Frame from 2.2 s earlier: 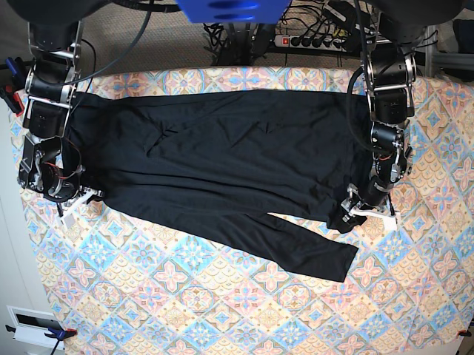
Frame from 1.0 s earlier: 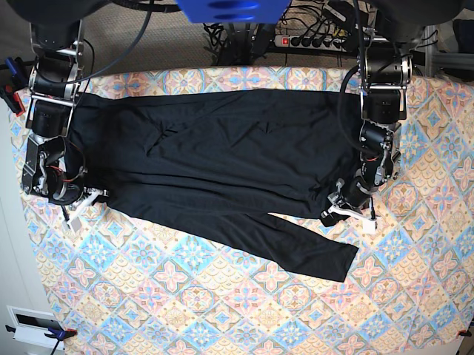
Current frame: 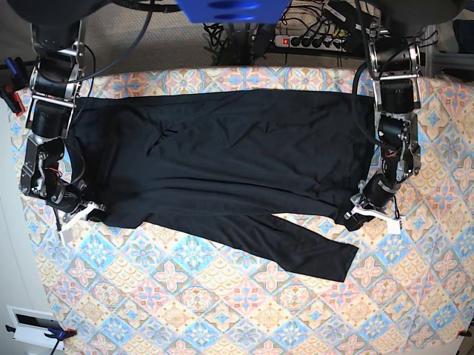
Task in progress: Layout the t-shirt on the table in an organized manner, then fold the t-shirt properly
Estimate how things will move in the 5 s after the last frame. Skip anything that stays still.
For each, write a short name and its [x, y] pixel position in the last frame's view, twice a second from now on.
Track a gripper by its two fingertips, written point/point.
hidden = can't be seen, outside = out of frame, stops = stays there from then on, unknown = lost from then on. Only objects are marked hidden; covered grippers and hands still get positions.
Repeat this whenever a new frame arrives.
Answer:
black long-sleeved t-shirt: [224, 167] [219, 173] [215, 174] [215, 175] [215, 175] [215, 175] [215, 175] [215, 175] [213, 175] [212, 172] [211, 169]
robot's left gripper: [345, 225]/[345, 226] [346, 224]/[346, 224] [349, 208]/[349, 208] [373, 201]/[369, 202] [362, 217]/[354, 224] [333, 219]/[324, 226] [311, 216]/[301, 222] [303, 216]/[303, 216] [305, 238]/[304, 238] [317, 215]/[316, 215] [342, 193]/[341, 193]
robot's right gripper: [105, 212]/[104, 212] [84, 215]/[84, 215] [72, 196]/[71, 196] [74, 194]/[73, 194] [78, 194]/[78, 194] [79, 194]/[78, 194] [79, 194]/[78, 194] [79, 194]/[79, 194] [79, 194]/[79, 194] [79, 194]/[79, 194] [79, 199]/[79, 198]

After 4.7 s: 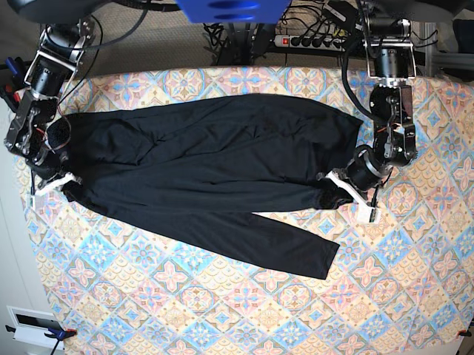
robot's left gripper: [322, 204]/[321, 204] [347, 189]/[346, 188] [351, 168]/[350, 168] [350, 165]/[350, 164] [351, 163]/[337, 160] [351, 163]/[337, 160] [350, 163]/[337, 160] [346, 163]/[332, 160] stops
robot's right gripper: [81, 190]/[80, 190] [85, 186]/[84, 186] [73, 189]/[73, 188] [77, 180]/[77, 179] [80, 182]/[73, 179] [62, 186]/[55, 182] [54, 205]/[46, 203] [126, 223]/[118, 224] [151, 225]/[142, 226] [153, 227]/[144, 229] [153, 221]/[144, 223]

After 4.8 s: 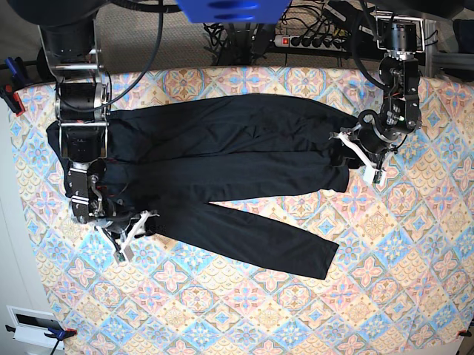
black long-sleeved t-shirt: [207, 163] [207, 163] [207, 164] [203, 165] [196, 163] [200, 159] stops
robot's right gripper: [153, 226]/[144, 228] [158, 218]/[150, 221] [161, 220]/[161, 220] [137, 243]/[137, 243] [96, 224]/[96, 225] [101, 170]/[101, 170] [157, 130]/[157, 130] [176, 123]/[176, 123] [178, 125]/[165, 135] [183, 233]/[168, 241] [198, 245]/[185, 245]

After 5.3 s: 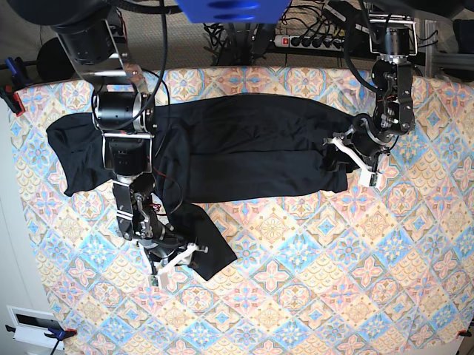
robot's right gripper: [198, 258]/[185, 257] [195, 261]/[182, 259] [202, 262]/[188, 262] [197, 247]/[184, 246] [185, 252]/[172, 251] [186, 243]/[173, 242] [182, 240]/[178, 240] [181, 240]/[181, 240] [191, 241]/[190, 241] [201, 180]/[200, 181] [255, 160]/[255, 160]

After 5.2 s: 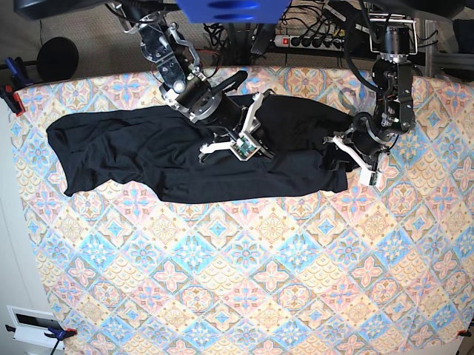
robot's left gripper: [339, 164]/[326, 162] [339, 165]/[325, 162] [333, 165]/[320, 163] [333, 165]/[320, 163] [346, 152]/[334, 153] [357, 140]/[336, 145] [358, 145]/[339, 147] [349, 151]/[335, 156] [324, 152]/[311, 156] [310, 144]/[295, 144] [317, 137]/[302, 135]
robot's right gripper: [266, 152]/[266, 152] [266, 152]/[266, 152] [293, 146]/[287, 150] [305, 137]/[297, 144] [201, 177]/[192, 181] [180, 167]/[171, 169] stops

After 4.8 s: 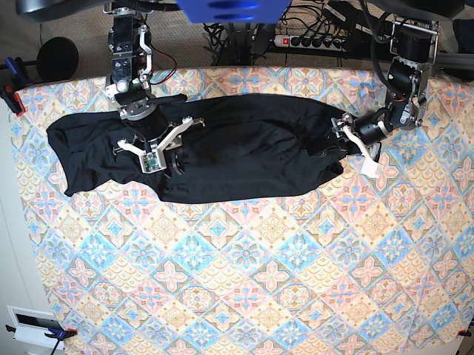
black long-sleeved t-shirt: [201, 149] [196, 149] [191, 149] [177, 149] [164, 149] [150, 149] stops
robot's left gripper: [317, 137]/[302, 135] [312, 130]/[311, 130] [282, 124]/[281, 123] [195, 159]/[194, 158] [171, 162]/[170, 161] [164, 170]/[152, 158] [198, 188]/[186, 180] [198, 144]/[198, 143] [164, 143]/[164, 143] [136, 156]/[135, 156] [166, 150]/[166, 150]
robot's right gripper: [182, 166]/[172, 169] [140, 171]/[131, 172] [82, 163]/[73, 161] [80, 157]/[72, 155] [87, 152]/[79, 150] [87, 151]/[79, 150] [88, 152]/[80, 150] [92, 147]/[84, 145] [92, 147]/[84, 145] [92, 147]/[84, 145] [77, 151]/[64, 148]

